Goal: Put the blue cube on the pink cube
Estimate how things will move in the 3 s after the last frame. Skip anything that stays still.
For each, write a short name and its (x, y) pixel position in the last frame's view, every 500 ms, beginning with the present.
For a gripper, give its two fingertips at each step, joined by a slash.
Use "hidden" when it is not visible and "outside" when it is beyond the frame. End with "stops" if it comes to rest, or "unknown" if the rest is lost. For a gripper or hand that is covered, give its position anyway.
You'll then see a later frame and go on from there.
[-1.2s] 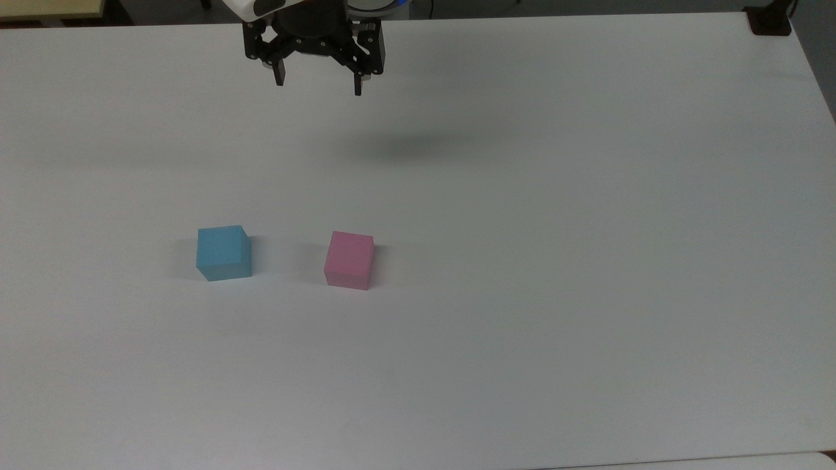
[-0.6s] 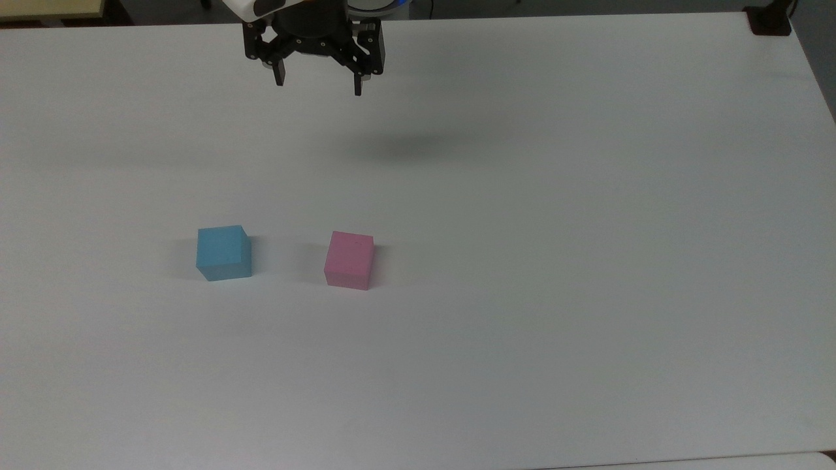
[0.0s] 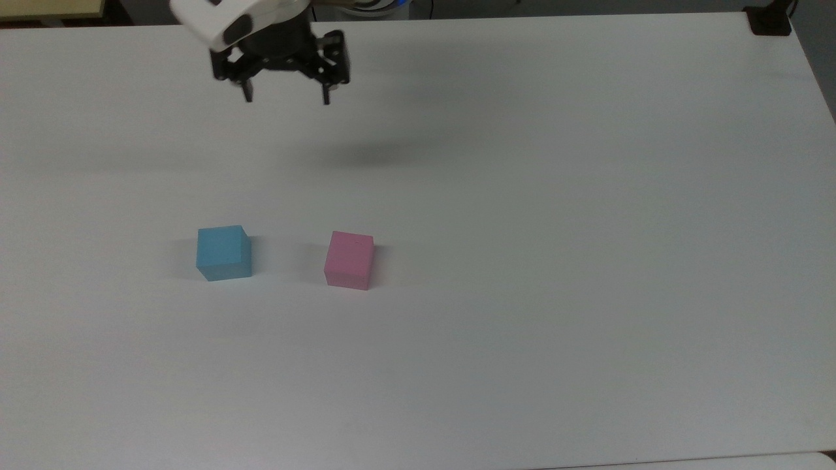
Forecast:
blue cube: (225, 253) (225, 253) (225, 253) (235, 250) (291, 240) (345, 239) (351, 238)
gripper: (250, 98)/(320, 99) (190, 180)/(255, 186) (187, 235)/(248, 241) (203, 253)/(245, 256) (265, 229)/(305, 231) (328, 232)/(370, 234) (313, 226)/(379, 228)

